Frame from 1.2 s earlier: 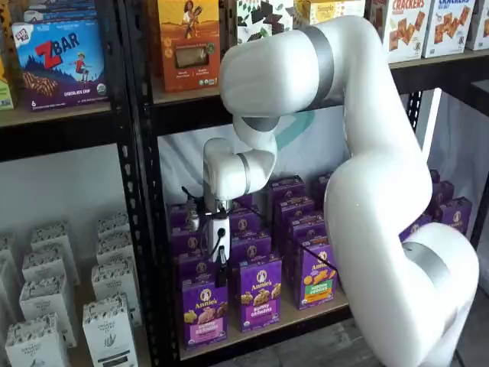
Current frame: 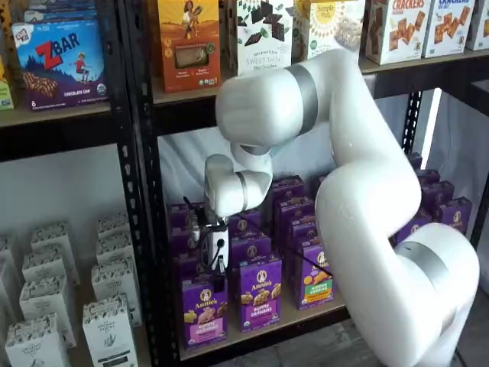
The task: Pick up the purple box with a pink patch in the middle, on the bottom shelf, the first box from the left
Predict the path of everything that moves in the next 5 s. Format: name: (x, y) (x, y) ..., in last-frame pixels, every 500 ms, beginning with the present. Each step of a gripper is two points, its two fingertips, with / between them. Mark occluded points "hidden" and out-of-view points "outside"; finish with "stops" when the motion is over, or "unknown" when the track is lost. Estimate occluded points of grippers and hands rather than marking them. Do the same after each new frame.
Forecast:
robot gripper: (219, 293)/(215, 280) (218, 299)/(215, 286) (218, 302)/(215, 289) (218, 303)/(215, 290) (220, 304)/(217, 291) (220, 303)/(217, 291) (219, 303)/(216, 291) (217, 303)/(215, 294) (216, 303)/(215, 295) (218, 302)/(217, 295) (225, 301)/(223, 294)

